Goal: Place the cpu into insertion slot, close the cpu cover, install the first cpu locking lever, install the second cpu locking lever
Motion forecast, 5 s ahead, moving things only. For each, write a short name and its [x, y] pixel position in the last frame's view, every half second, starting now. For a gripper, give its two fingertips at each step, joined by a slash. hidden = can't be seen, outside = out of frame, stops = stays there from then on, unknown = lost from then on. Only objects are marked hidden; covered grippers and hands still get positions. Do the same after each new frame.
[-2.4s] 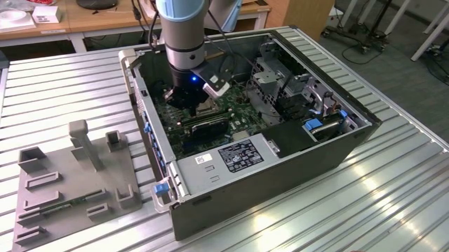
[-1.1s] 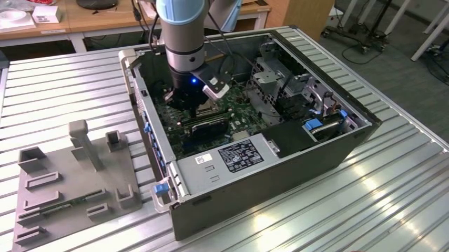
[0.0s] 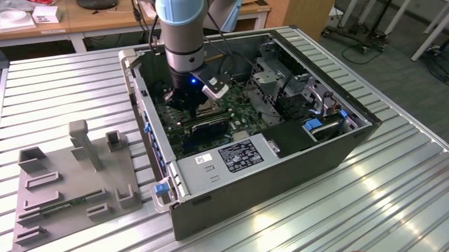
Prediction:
gripper: [193, 115]/[193, 115] [193, 115]/[193, 115] [193, 115]/[193, 115] [193, 113]/[193, 113] [193, 111]/[193, 111] [193, 109]/[193, 109] [193, 107]/[193, 107] [193, 105]/[193, 105] stops

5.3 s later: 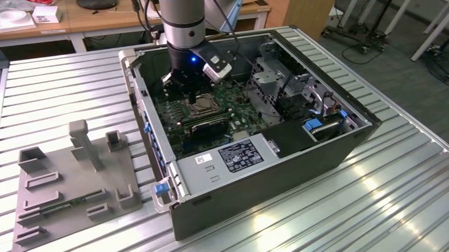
gripper: [193, 102]/[193, 102] [193, 102]/[193, 102] [193, 101]/[193, 101] [193, 100]/[193, 100] [193, 99]/[193, 99] [193, 99]/[193, 99] [195, 100]/[194, 100] [197, 100]/[197, 100] [199, 100]/[199, 100] [202, 100]/[202, 100] [202, 102]/[202, 102]

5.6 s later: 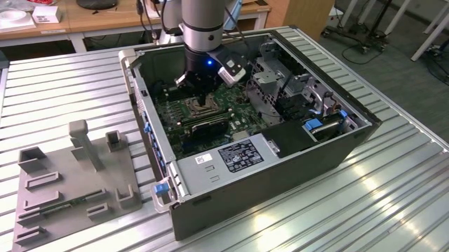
gripper: [202, 104]/[202, 105] [202, 107]/[202, 107] [202, 109]/[201, 109] [201, 111]/[200, 111] [200, 114]/[199, 114] [199, 114]/[199, 114] stops

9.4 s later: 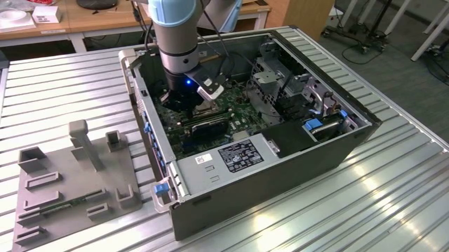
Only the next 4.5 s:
gripper: [190, 117]/[190, 117] [190, 115]/[190, 115] [189, 114]/[189, 114] [189, 114]/[189, 114] [191, 113]/[191, 113] [196, 112]/[196, 112] [201, 111]/[200, 111] [205, 109]/[205, 109] [205, 107]/[205, 107] [204, 105]/[204, 105]

